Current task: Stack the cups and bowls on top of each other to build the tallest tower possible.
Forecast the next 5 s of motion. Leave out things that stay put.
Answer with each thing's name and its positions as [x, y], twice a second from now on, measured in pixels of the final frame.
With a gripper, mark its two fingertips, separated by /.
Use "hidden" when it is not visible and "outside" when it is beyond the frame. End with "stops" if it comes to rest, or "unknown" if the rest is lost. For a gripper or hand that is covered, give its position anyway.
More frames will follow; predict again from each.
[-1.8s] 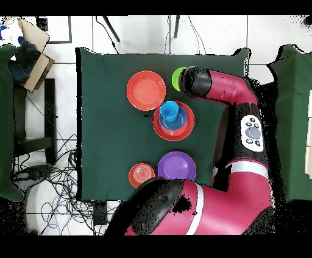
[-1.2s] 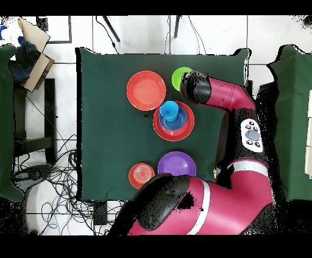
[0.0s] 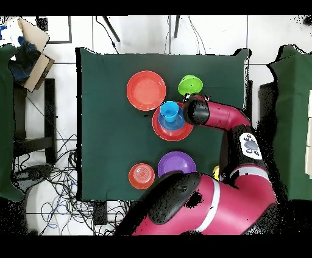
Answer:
green bowl: [190, 85] [190, 85] [189, 79] [189, 74] stops
gripper: [193, 95]/[202, 96] [189, 99]/[198, 99] [192, 102]/[201, 103] [199, 96]/[210, 98] [208, 76]/[219, 78] [208, 60]/[219, 62] [203, 57]/[213, 59] [193, 55]/[203, 56] [194, 58]/[204, 59] [201, 73]/[210, 75] [204, 86]/[213, 88]

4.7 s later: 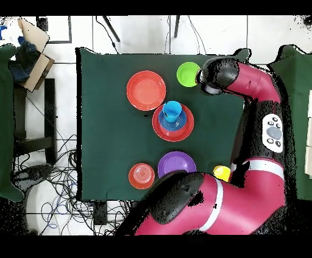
gripper: [203, 77]/[213, 80] [202, 88]/[212, 90] [199, 89]/[209, 91] [200, 87]/[209, 89] [199, 81]/[209, 83] [199, 71]/[208, 72] [200, 67]/[209, 68] [197, 70]/[207, 72] [193, 76]/[202, 78] [189, 78]/[198, 80] [193, 72]/[195, 72]

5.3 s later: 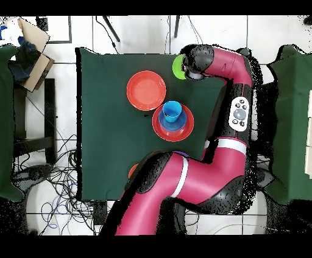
green bowl: [185, 67] [186, 69] [190, 71] [195, 71] [198, 70] [193, 78] [186, 93] [182, 107] [180, 112] [180, 114] [188, 114]
gripper: [195, 68]/[195, 68] [196, 69]/[196, 69] [200, 74]/[200, 74] [211, 73]/[211, 73] [215, 71]/[215, 71] [209, 78]/[209, 78] [201, 94]/[201, 94] [196, 110]/[196, 110] [194, 114]/[194, 114] [193, 115]/[193, 115] [187, 114]/[198, 116]

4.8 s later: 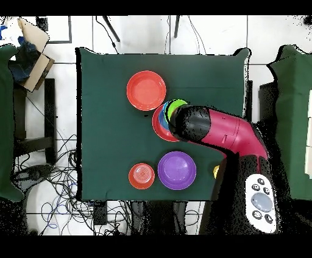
green bowl: [179, 114] [194, 112] [195, 99] [198, 103] stops
gripper: [192, 115]/[193, 115] [187, 114]/[197, 116] [186, 114]/[197, 116] [186, 114]/[197, 116] [187, 112]/[197, 114] [192, 99]/[202, 101] [197, 82]/[207, 84] [200, 75]/[210, 77] [202, 71]/[212, 72] [208, 69]/[218, 71] [210, 66]/[221, 68]

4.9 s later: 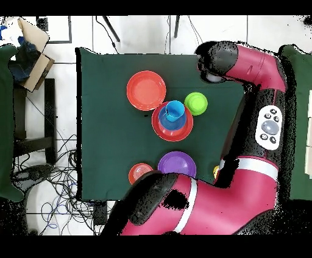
gripper: [210, 66]/[221, 68] [209, 69]/[220, 71] [217, 90]/[228, 93] [228, 113]/[239, 117] [223, 129]/[233, 132] [210, 137]/[220, 139] [206, 147]/[217, 149] [212, 162]/[223, 165] [215, 181]/[226, 185] [207, 199]/[218, 203] [192, 204]/[202, 204]

